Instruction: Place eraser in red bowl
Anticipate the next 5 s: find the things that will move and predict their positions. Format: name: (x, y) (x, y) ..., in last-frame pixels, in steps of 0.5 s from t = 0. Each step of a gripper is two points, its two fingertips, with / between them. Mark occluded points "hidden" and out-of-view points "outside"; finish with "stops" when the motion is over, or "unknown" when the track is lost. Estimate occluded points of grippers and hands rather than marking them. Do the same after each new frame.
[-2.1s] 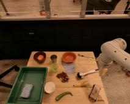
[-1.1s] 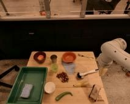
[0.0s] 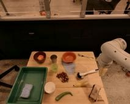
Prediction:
robot's right gripper: (100, 76)/(96, 61) (100, 76)/(96, 61) (101, 75)/(96, 60) (106, 80)/(98, 65) (110, 88)/(99, 73) (111, 91)/(98, 77) (109, 93)/(93, 82) (107, 93)/(91, 84) (105, 93)/(92, 82) (105, 97)/(91, 86) (105, 97)/(91, 86)

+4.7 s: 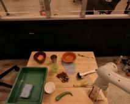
whiteboard eraser: (95, 93) (95, 93) (95, 93) (95, 93) (96, 92) (95, 90) (92, 86) (89, 82) (86, 79) (84, 78) (82, 75)
robot's right gripper: (105, 97)/(91, 86) (105, 97)/(91, 86) (102, 98)/(87, 89) (100, 97)/(88, 90) (97, 93)/(94, 91) (97, 90)/(96, 90) (94, 86)/(93, 85) (89, 80)/(88, 80) (86, 78)/(85, 77) (86, 78)/(85, 78) (81, 74)/(80, 73)

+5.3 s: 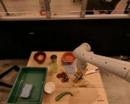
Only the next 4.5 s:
whiteboard eraser: (80, 73) (78, 70) (76, 68) (75, 68) (74, 63) (72, 60) (70, 58) (69, 57) stops
robot's right gripper: (80, 72)/(79, 72) (78, 69)/(77, 69) (74, 67)/(73, 67) (74, 67)/(74, 67) (74, 62)/(73, 62) (72, 60)/(71, 59) (69, 58)/(69, 58) (69, 56)/(68, 55) (70, 56)/(69, 55) (72, 57)/(66, 53)

